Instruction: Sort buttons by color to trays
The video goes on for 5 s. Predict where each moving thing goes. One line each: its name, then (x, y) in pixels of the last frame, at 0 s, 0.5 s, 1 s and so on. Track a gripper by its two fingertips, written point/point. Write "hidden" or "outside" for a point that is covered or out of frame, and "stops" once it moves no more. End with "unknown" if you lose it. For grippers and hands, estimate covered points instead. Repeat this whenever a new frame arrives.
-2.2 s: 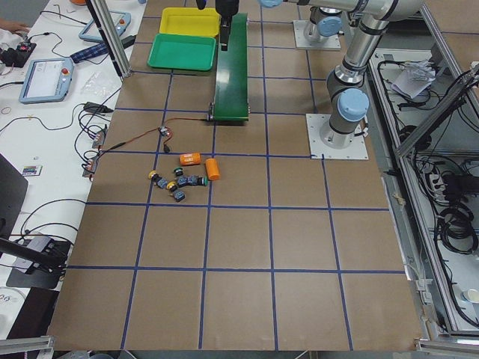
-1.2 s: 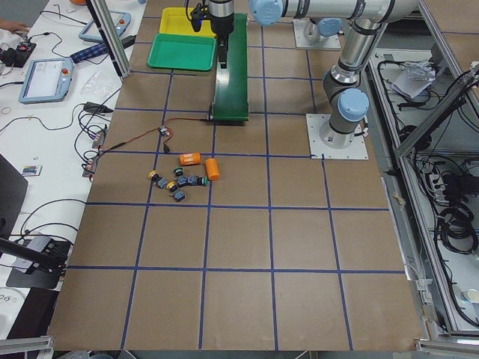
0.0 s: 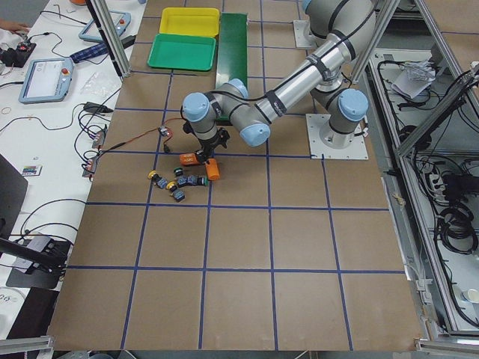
plain orange cylinder: (213, 169) (213, 169) (213, 169) (213, 169) (215, 169) (218, 166) (222, 160) (224, 145) (226, 119) (230, 110) (234, 101)
robot's left gripper: (209, 163)/(224, 148) (208, 169)/(225, 157) (210, 171)/(227, 160) (207, 171)/(224, 161) (208, 172)/(225, 163) (209, 169)/(220, 164) (213, 164)/(221, 158) (221, 146)/(225, 137) (225, 115)/(227, 107) (227, 99)/(232, 92) (231, 94)/(240, 90)

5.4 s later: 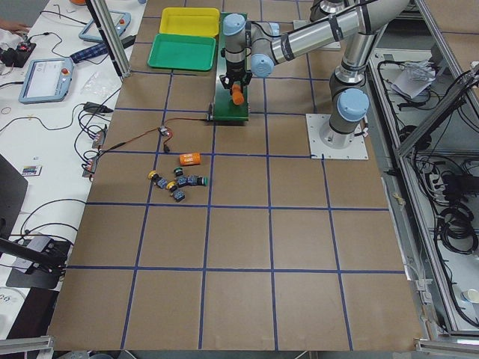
plain orange cylinder: (237, 94) (235, 93) (232, 92) (231, 89) (231, 86) (231, 83) (231, 81) (231, 78) (232, 76) (232, 73) (232, 70)
yellow push button: (176, 191) (176, 191) (176, 191) (176, 191) (176, 191) (176, 191) (176, 191) (176, 191) (176, 191) (178, 185) (183, 172)
robot's left gripper: (232, 94)/(241, 93) (229, 94)/(243, 91) (221, 88)/(239, 84) (213, 115)/(222, 100) (195, 143)/(198, 126) (182, 177)/(192, 160) (172, 194)/(188, 179) (175, 200)/(191, 186) (176, 200)/(191, 187) (178, 196)/(186, 190) (187, 173)/(193, 165)

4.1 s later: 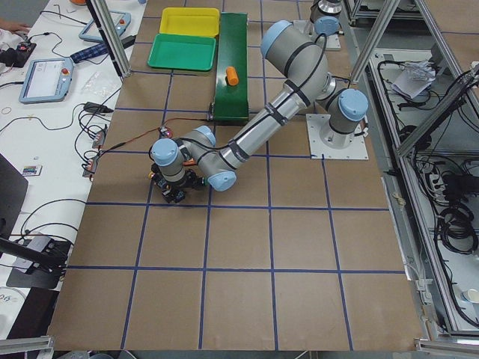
plain orange cylinder: (232, 76) (232, 72) (232, 70) hidden hidden hidden hidden hidden hidden hidden (232, 49)
yellow push button: (176, 191) (179, 182) (188, 162) (210, 121) (230, 86) (237, 85) (236, 89) (234, 93) (234, 92) hidden hidden
robot's left gripper: (176, 200)/(191, 188) (178, 193)/(185, 187) (193, 163)/(198, 155) (214, 122)/(217, 115) (230, 94)/(236, 89) (236, 95)/(245, 94) (232, 97)/(241, 97) (230, 99)/(239, 99) (223, 93)/(242, 93) (207, 109)/(225, 104) (175, 143)/(194, 132)
robot's right gripper: outside outside outside (248, 1)/outside (247, 7)/(231, 6) (248, 9)/(233, 9) stops

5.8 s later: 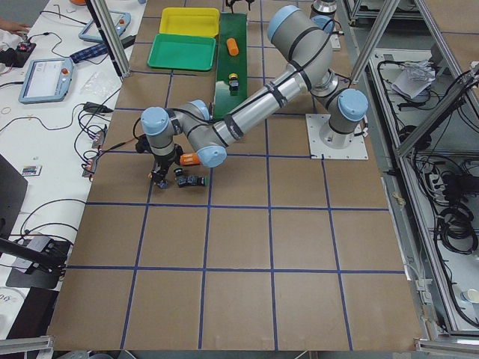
plain orange cylinder: (232, 46) (232, 44) (232, 42) (232, 39) (232, 37) (233, 35) hidden hidden hidden hidden (233, 24)
yellow push button: (233, 82) (233, 79) (233, 76) (234, 73) (234, 71) (234, 68) hidden hidden hidden hidden hidden
yellow push button: (158, 179) (158, 179) (158, 179) (159, 179) (166, 160) (176, 133) (197, 112) (219, 91) (229, 92) (231, 95) (232, 96)
robot's left gripper: (165, 181)/(177, 165) (152, 185)/(162, 168) (154, 188)/(162, 170) (157, 188)/(163, 175) (161, 183)/(165, 175) (176, 140)/(181, 131) (210, 96)/(217, 89) (219, 95)/(227, 91) (226, 97)/(234, 94) (228, 100)/(236, 98) (223, 95)/(240, 90)
robot's right gripper: (249, 12)/(234, 14) (244, 15)/(229, 16) (244, 18)/(229, 20) stops

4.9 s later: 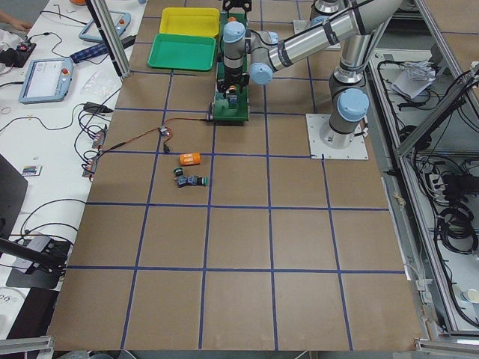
plain orange cylinder: (233, 24) (233, 22) (233, 20) (233, 18) (233, 16) (233, 14) (234, 12) (234, 10) hidden hidden hidden
yellow push button: hidden hidden (234, 50) (234, 49) (234, 47) (234, 44) (234, 41) (234, 39) hidden hidden hidden
yellow push button: (232, 96) (232, 93) (232, 89) (232, 86) (232, 83) (232, 79) (232, 76) (233, 73) hidden hidden hidden
green push button: (180, 177) (180, 177) (180, 177) (180, 177) (180, 177) (181, 177) (182, 168) (188, 137) (209, 108) (222, 93) (225, 93)
robot's left gripper: (225, 96)/(240, 92) (205, 106)/(224, 99) (170, 148)/(191, 141) (162, 175)/(182, 166) (168, 179)/(187, 169) (173, 179)/(189, 170) (176, 173)/(183, 169) (183, 136)/(190, 132) (209, 97)/(216, 94) (224, 93)/(231, 91) (227, 93)/(237, 92)
robot's right gripper: (245, 20)/(229, 19) (245, 20)/(229, 19) (244, 20)/(229, 19) (244, 20)/(229, 19) (244, 19)/(228, 18) (242, 18)/(226, 17) (243, 19)/(228, 19) (243, 22)/(227, 21) (242, 25)/(227, 25) (244, 28)/(228, 28) (244, 29)/(229, 29)

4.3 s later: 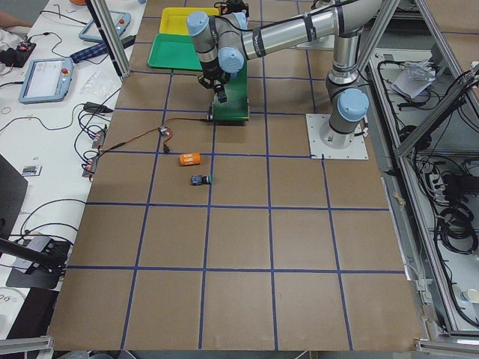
yellow push button: hidden hidden hidden hidden (235, 26) (230, 24) (213, 18) (203, 19) (202, 26) stops
yellow push button: hidden hidden hidden hidden (233, 58) (233, 56) (233, 54) (234, 51) (234, 49) (234, 47) hidden
green push button: (220, 93) (223, 93) (226, 93) (230, 93) hidden hidden hidden (230, 80) (230, 78) (231, 76) hidden
orange cylinder with white print: (190, 159) (190, 159) (190, 159) (190, 159) (190, 159) (190, 159) (190, 159) (190, 159) (192, 156) (199, 140) (215, 115)
robot's left gripper: (219, 92)/(226, 90) (226, 94)/(233, 93) (223, 90)/(239, 88) (207, 96)/(226, 90) (197, 130)/(215, 119) (192, 162)/(203, 146) (188, 165)/(191, 147) (187, 170)/(187, 153) (190, 162)/(191, 153) (202, 131)/(206, 123) (218, 102)/(226, 97)
robot's right gripper: (243, 27)/(227, 26) (244, 29)/(229, 29) (244, 30)/(229, 30) (242, 32)/(231, 32) (240, 32)/(232, 32) (238, 30)/(231, 30) (216, 21)/(209, 20) (206, 23)/(199, 23) (211, 22)/(198, 21) (223, 11)/(207, 11) (237, 13)/(221, 14)

